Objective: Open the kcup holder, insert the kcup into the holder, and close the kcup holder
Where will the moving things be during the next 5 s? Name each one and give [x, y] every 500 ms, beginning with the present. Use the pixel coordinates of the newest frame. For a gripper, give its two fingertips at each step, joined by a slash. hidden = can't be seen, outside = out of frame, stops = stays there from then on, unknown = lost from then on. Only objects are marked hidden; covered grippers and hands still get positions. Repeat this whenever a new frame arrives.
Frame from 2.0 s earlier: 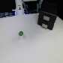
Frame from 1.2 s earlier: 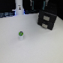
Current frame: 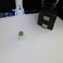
black k-cup holder drawer with grey handle: [48, 15] [48, 15] [48, 15] [48, 15] [48, 15] [47, 16] [47, 17] [47, 18] [46, 21] [46, 22] [46, 23]
robot gripper: [43, 7]/[52, 10] [43, 11]/[52, 14] [44, 15]/[52, 18] [43, 18]/[51, 21] [43, 18]/[49, 21] [43, 20]/[49, 23] [42, 22]/[49, 24] [41, 24]/[48, 27] [40, 27]/[48, 30] [39, 29]/[47, 33] [39, 29]/[47, 34]

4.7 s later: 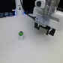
robot gripper: [39, 30]/[47, 34] [38, 28]/[47, 33] [37, 26]/[46, 33] [35, 23]/[41, 33] [32, 24]/[36, 34] [29, 24]/[32, 35] [26, 26]/[27, 36] [23, 29]/[23, 39] [21, 32]/[21, 41] [21, 33]/[21, 42] [20, 31]/[21, 41]

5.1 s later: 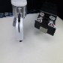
white k-cup with green lid: hidden hidden hidden hidden [28, 23] [31, 20] [37, 14] [42, 12] [44, 13] [45, 14] [45, 15]
robot gripper: [20, 31]/[21, 41] [20, 32]/[21, 42] [20, 34]/[21, 41] [21, 32]/[21, 38] [26, 23]/[27, 29] [31, 15]/[33, 20] [36, 10]/[40, 14] [41, 8]/[44, 11] [43, 9]/[47, 11] [43, 10]/[47, 12] [43, 11]/[47, 13]

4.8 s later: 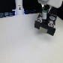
white k-cup with green lid: [45, 15] [45, 15] [45, 16] [46, 16] [46, 16] [46, 15] [47, 15] [47, 16] [46, 18] [46, 20] [46, 21]
robot gripper: [43, 11]/[47, 13] [43, 11]/[48, 13] [44, 11]/[48, 13] [44, 12]/[48, 14] [44, 11]/[48, 13] [44, 11]/[49, 13] [45, 11]/[49, 13] [45, 11]/[50, 13] [44, 14]/[49, 16] [44, 16]/[49, 18] [43, 17]/[50, 19]

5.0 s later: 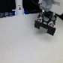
black k-cup holder drawer with grey handle: [46, 23] [46, 23] [46, 23] [46, 23] [46, 23] [46, 23] [46, 22] [46, 21] [47, 19] [47, 17] [48, 15]
robot gripper: [43, 17]/[50, 19] [42, 17]/[50, 19] [41, 17]/[50, 19] [39, 18]/[49, 20] [38, 23]/[48, 27] [39, 29]/[50, 33] [40, 30]/[50, 33] [40, 31]/[50, 32] [42, 28]/[51, 29] [43, 24]/[51, 24] [45, 21]/[52, 21]

